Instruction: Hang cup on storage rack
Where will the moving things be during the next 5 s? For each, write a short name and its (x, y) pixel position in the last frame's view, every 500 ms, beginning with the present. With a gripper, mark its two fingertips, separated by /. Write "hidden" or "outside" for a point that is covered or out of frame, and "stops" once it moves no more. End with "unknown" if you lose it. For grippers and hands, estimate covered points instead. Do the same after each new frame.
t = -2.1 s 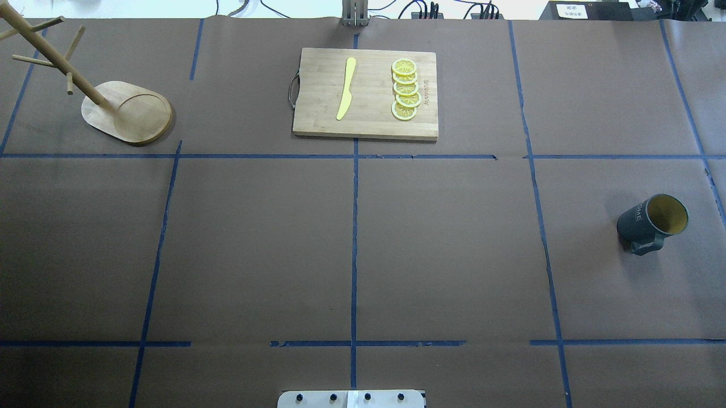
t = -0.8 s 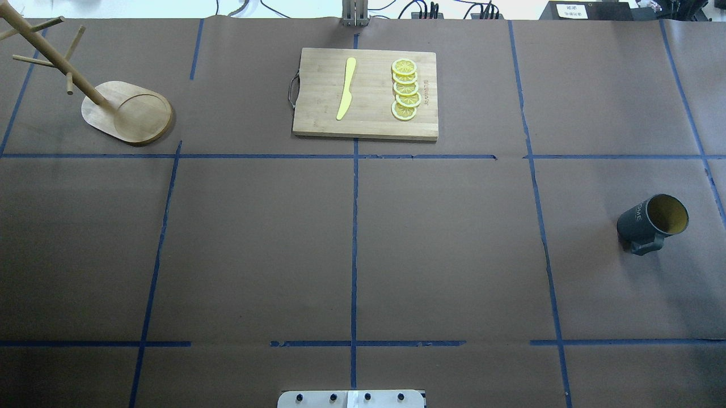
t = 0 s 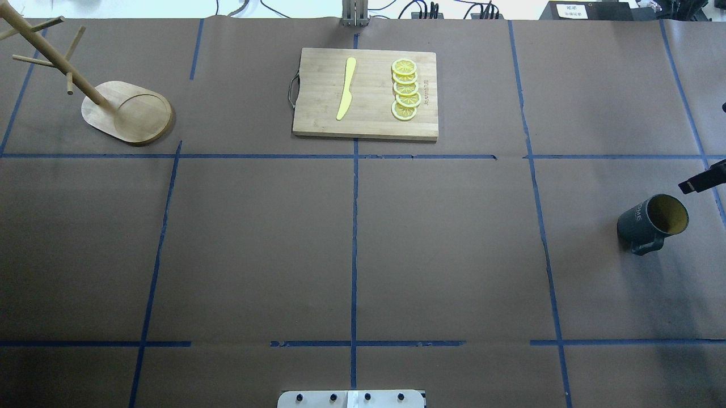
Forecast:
dark teal mug: (652, 223) (652, 223) (652, 223) (652, 223) (650, 223) (637, 214) (578, 181) (464, 175) (392, 209) (366, 229) (364, 235)
robot's right gripper: (683, 190)/(717, 173) (671, 209)/(704, 192) (660, 219)/(691, 201) (652, 222)/(678, 207) (657, 217)/(663, 213) (655, 210)/(656, 210) (590, 176)/(592, 176) (482, 176)/(484, 176) (406, 212)/(408, 212) (384, 235)/(386, 235) (368, 232)/(388, 235)

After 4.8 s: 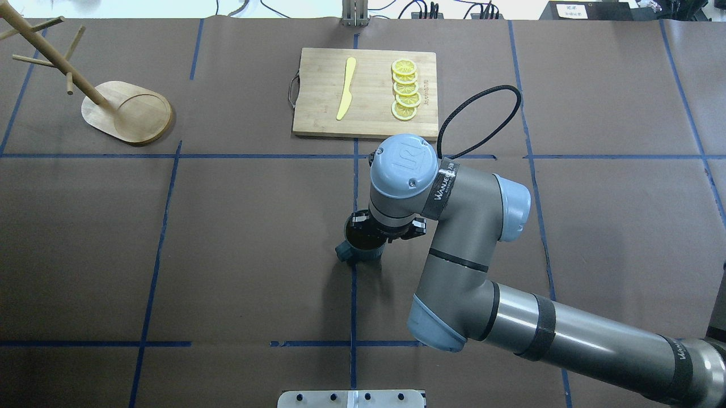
robot's left gripper: outside outside outside outside outside outside outside outside (65, 132)/(68, 166) (154, 140)/(163, 179) (215, 169)/(228, 208)
robot's right gripper: (380, 237)/(388, 238) (360, 209)/(397, 215) (427, 142)/(477, 146) (578, 108)/(626, 100) (710, 131)/outside outside outside outside stops

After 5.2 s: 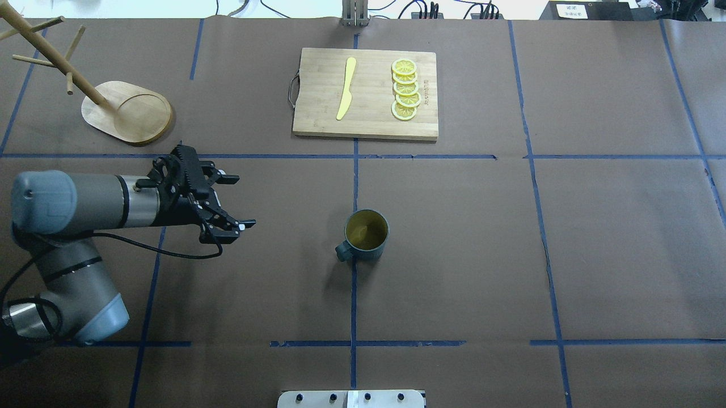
dark teal mug: (364, 235) (364, 235) (364, 235) (365, 232) (366, 218) (368, 205) (357, 166) (317, 92) hidden hidden hidden
robot's left gripper: (241, 184)/(255, 224) (294, 216)/(315, 254) (322, 228)/(345, 264) (334, 231)/(357, 266) (344, 239)/(355, 255) (349, 229)/(355, 237) (344, 189)/(352, 192) (318, 120)/(321, 113) (256, 21)/(250, 8) outside outside

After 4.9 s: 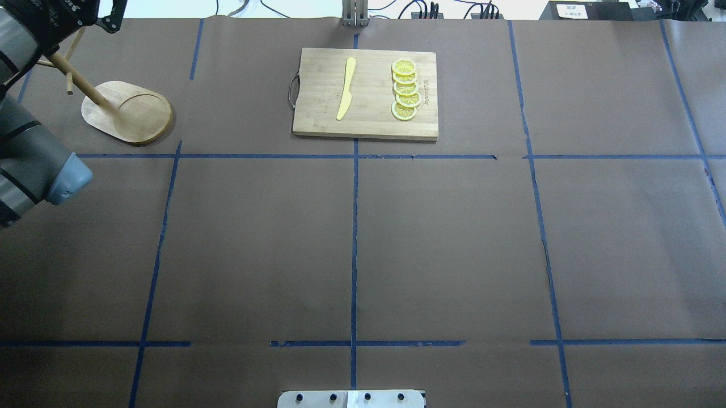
dark teal mug: hidden (88, 2) (74, 5) (65, 15) (63, 23) (66, 28) (68, 32) stops
robot's left gripper: outside outside outside (62, 18)/(51, 7) (57, 31)/(47, 21) (64, 39)/(55, 29) (70, 45)/(54, 29) (67, 67)/(25, 24) (28, 90)/outside (8, 108)/outside (17, 118)/outside

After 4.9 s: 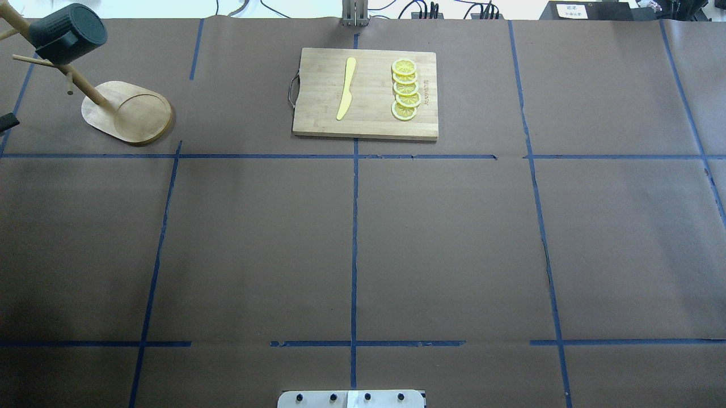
robot's left gripper: (16, 116)/outside outside outside outside outside outside outside outside outside outside outside

